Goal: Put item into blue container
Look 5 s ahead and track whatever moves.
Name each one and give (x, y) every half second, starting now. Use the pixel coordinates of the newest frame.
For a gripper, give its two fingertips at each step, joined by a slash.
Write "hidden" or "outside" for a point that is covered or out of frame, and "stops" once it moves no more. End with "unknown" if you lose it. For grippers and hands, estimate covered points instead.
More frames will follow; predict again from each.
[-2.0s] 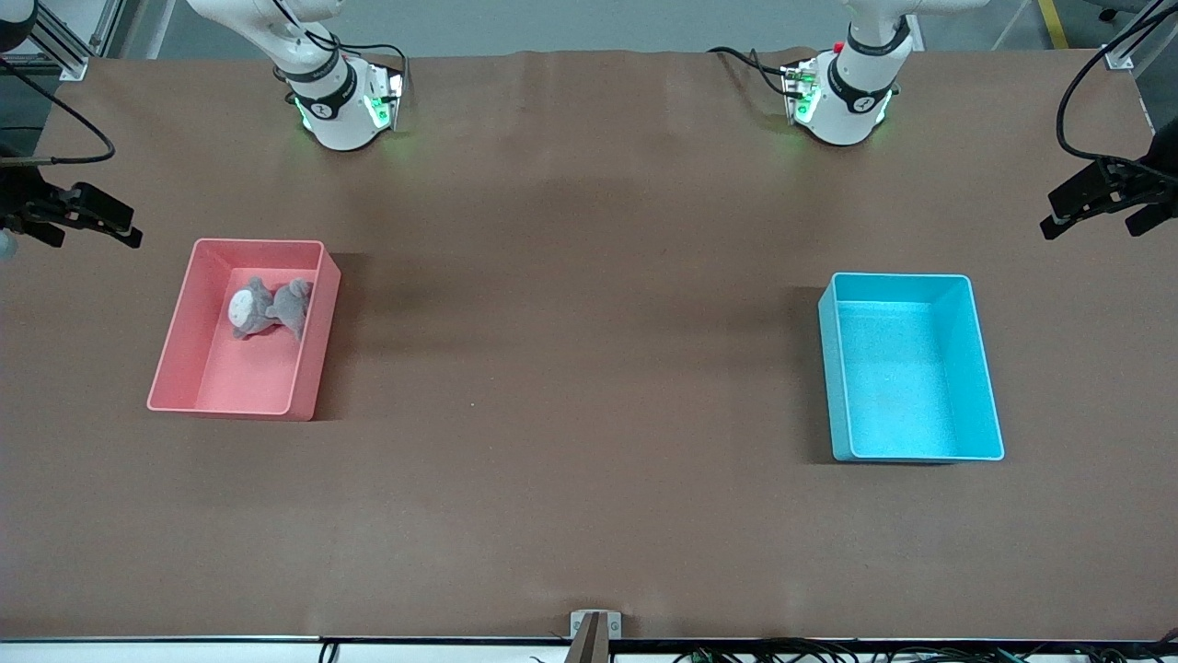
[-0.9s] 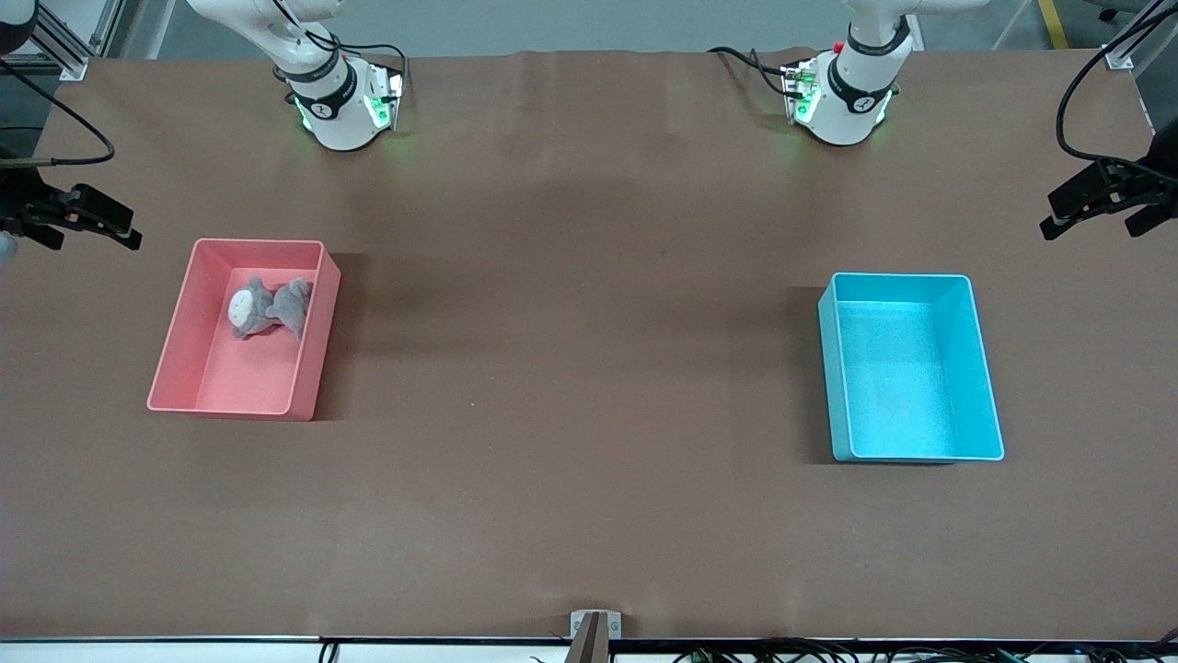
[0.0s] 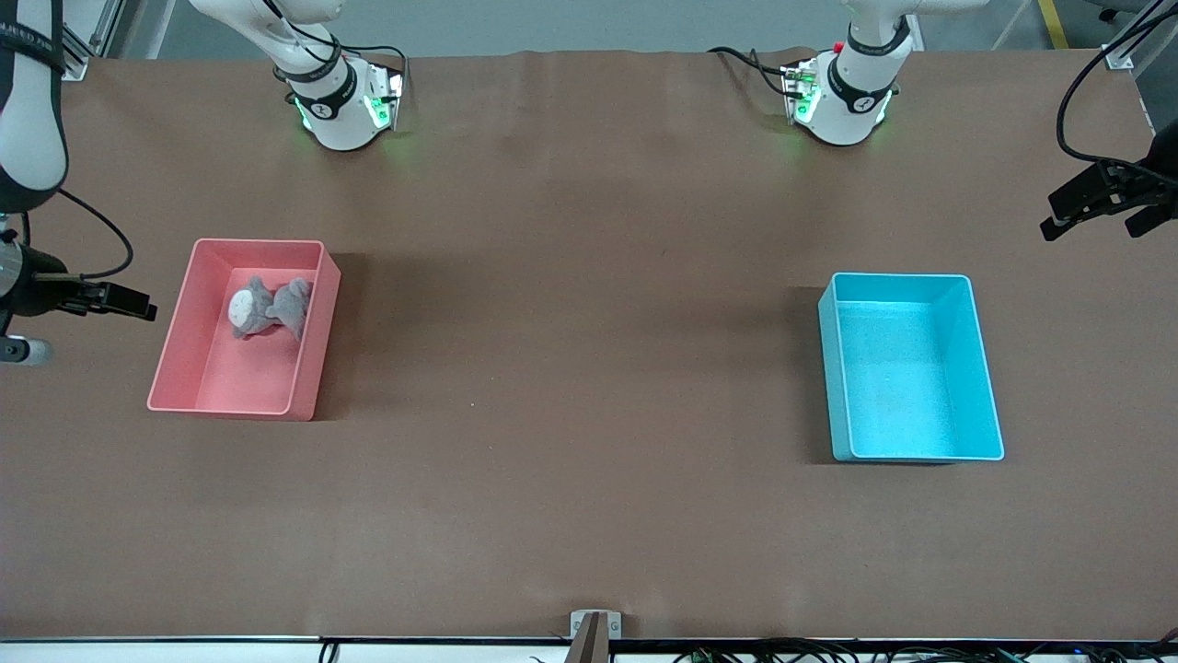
robot's right gripper: (91, 309)/(153, 314) (171, 321)/(222, 334) (229, 313)/(271, 327) (243, 303)/(284, 317) (251, 303)/(291, 318) (258, 302)/(296, 317) (262, 302)/(298, 316) (266, 302)/(302, 317) (270, 303)/(305, 317) (276, 304)/(304, 315) (279, 304)/(304, 314)

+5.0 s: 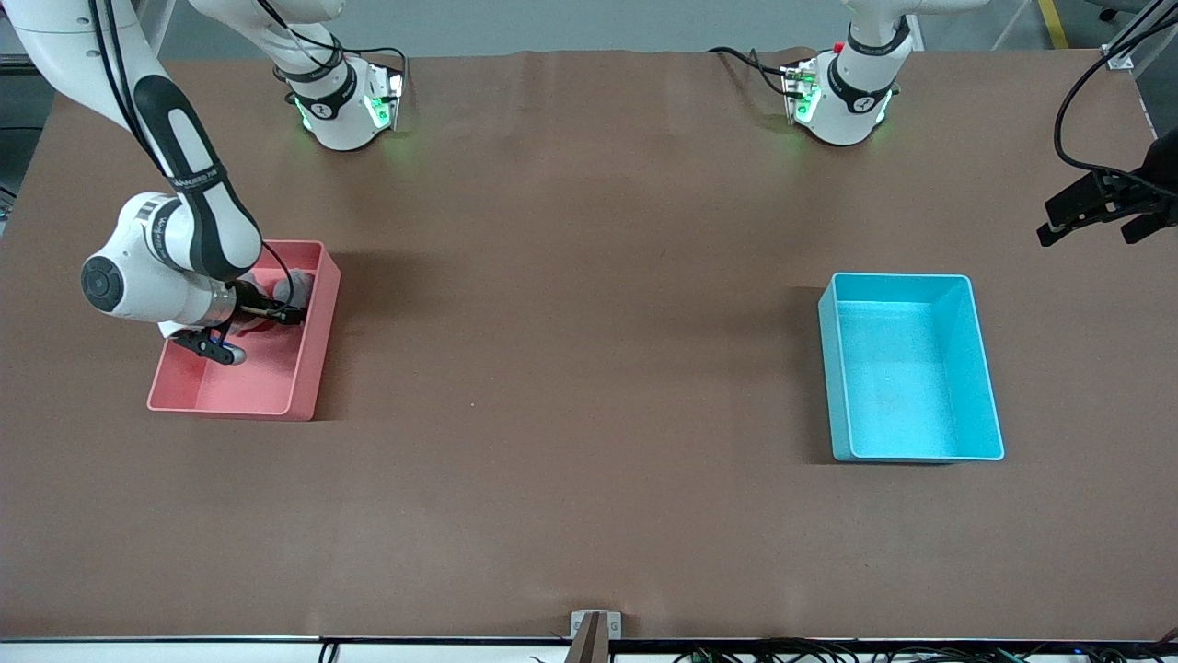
grey plush toy: (289, 298) (291, 289) (293, 286) (294, 284) (294, 286) (289, 288) (275, 290) (264, 289) (292, 286) (404, 298) (515, 321)
robot's left gripper: (1044, 240)/(1122, 237) (1044, 240)/(1122, 237) (1044, 240)/(1122, 237) (1044, 240)/(1122, 237) (1044, 240)/(1122, 237) (1044, 240)/(1122, 237) (1044, 240)/(1122, 237) (1044, 240)/(1121, 237) (1043, 240)/(1121, 237) (1037, 244)/(1114, 241) (993, 246)/(1067, 247)
robot's right gripper: (279, 304)/(304, 314) (283, 298)/(305, 307) (286, 296)/(303, 303) (289, 304)/(291, 305) (287, 305)/(289, 305) (281, 307)/(282, 307) (264, 308)/(266, 309) (247, 305)/(249, 306) (274, 304)/(275, 304) (377, 311)/(378, 312) (498, 331)/(499, 333)

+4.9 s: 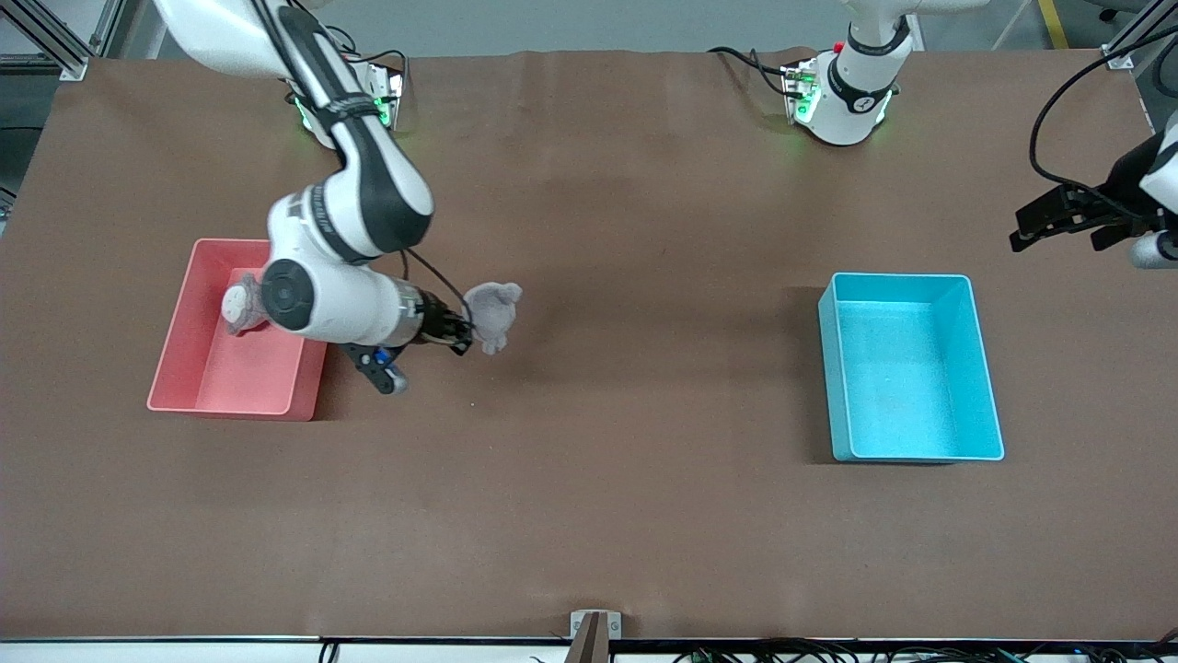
grey plush toy: (490, 315) (563, 334) (560, 337) (561, 340) (566, 341) (565, 342) (566, 343) (572, 346) (592, 355) (616, 363) (755, 356)
robot's left gripper: (1015, 245)/(1090, 244) (925, 264)/(995, 265) (819, 308)/(882, 304) (724, 334)/(782, 323) (627, 342)/(679, 327) (575, 352)/(622, 334) (551, 352)/(594, 334) (547, 344)/(589, 327) (553, 342)/(572, 335) (606, 360)/(621, 353) (764, 344)/(778, 340)
robot's right gripper: (469, 325)/(470, 326) (548, 342)/(549, 343) (558, 349)/(572, 367) (456, 349)/(495, 380) (284, 327)/(332, 348) (200, 306)/(251, 317) (204, 303)/(251, 311) (206, 297)/(251, 306) (215, 297)/(258, 307) (223, 299)/(258, 306) (235, 302)/(249, 305)

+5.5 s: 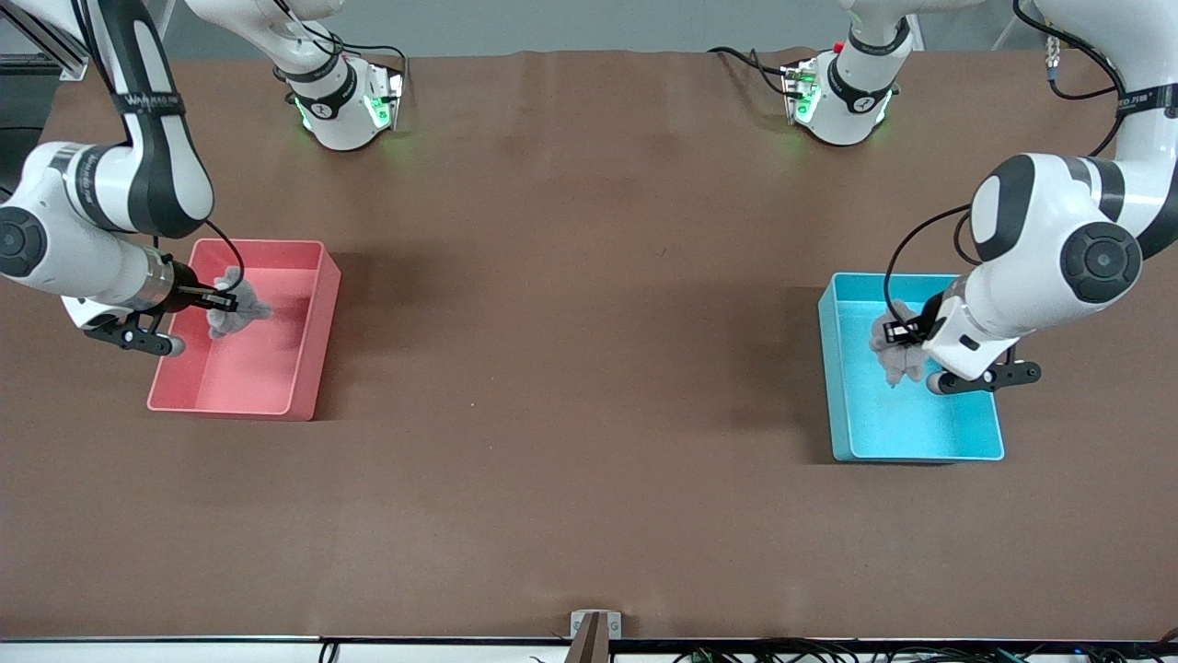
grey plush toy: (898, 344) (916, 361) (909, 370) (897, 374) stops
grey and white plush toy: (234, 304) (378, 308) (517, 332) (574, 356) (573, 364) stops
robot's left gripper: (893, 341)/(907, 339) (915, 361)/(928, 359) (902, 365)/(917, 364) (888, 366)/(934, 362) (874, 359)/(929, 358) (777, 353)/(832, 345) (655, 347)/(706, 331) (573, 356)/(622, 341) (550, 368)/(596, 356) (551, 376)/(595, 364) (554, 372)/(583, 364)
robot's right gripper: (222, 302)/(233, 305) (355, 300)/(365, 306) (525, 323)/(532, 331) (575, 347)/(582, 357) (535, 352)/(560, 383) (384, 353)/(435, 382) (212, 364)/(275, 373) (100, 360)/(164, 365) (74, 361)/(142, 367) (80, 345)/(148, 350) (71, 297)/(138, 301)

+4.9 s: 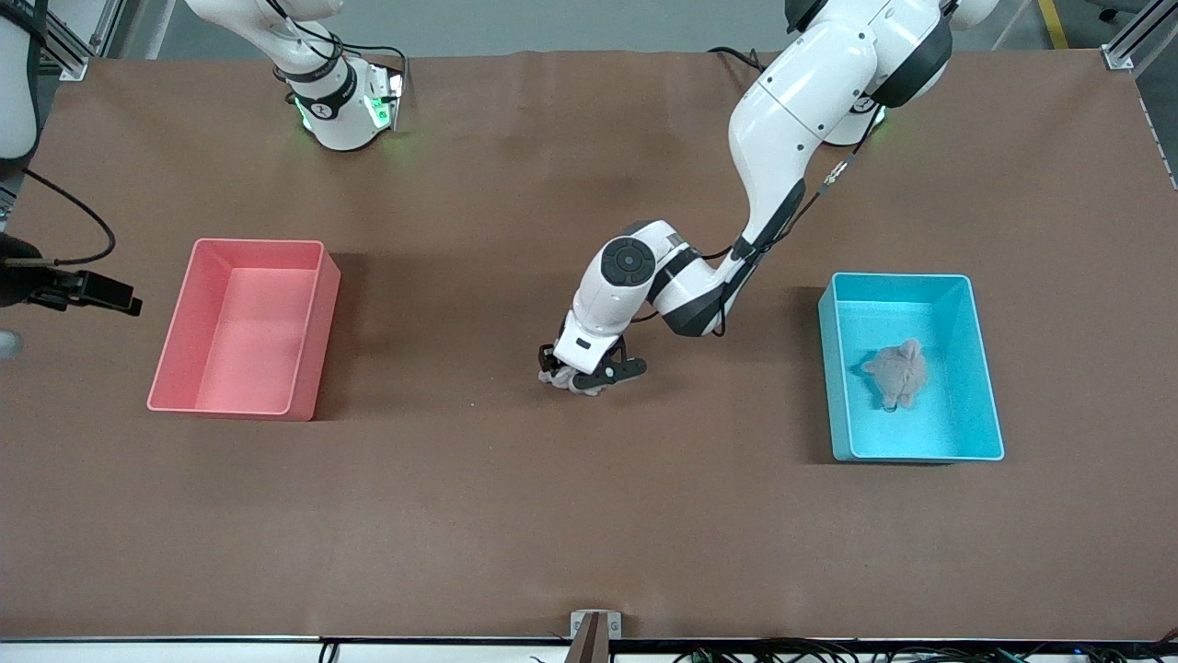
grey and white plush toy: (571, 368) (584, 371) (674, 380) (828, 366) (855, 364) (882, 361) (883, 352) (860, 341) stops
robot's left gripper: (552, 372)/(586, 363) (569, 373)/(583, 369) (673, 381)/(689, 375) (836, 365)/(853, 361) (912, 351)/(930, 350) (896, 354)/(920, 354) (896, 359)/(949, 358) (949, 343)/(1010, 341) (1000, 326)/(1067, 322) (1040, 295)/(1114, 290) (1037, 286)/(1114, 281)
robot's right gripper: (69, 303)/(136, 308) (59, 280)/(128, 283) (51, 270)/(120, 274) (61, 257)/(131, 259) (46, 243)/(118, 245) (49, 243)/(122, 245) (57, 244)/(130, 245) (62, 244)/(133, 245) (55, 245)/(127, 245) (59, 245)/(131, 246) (72, 247)/(144, 246)

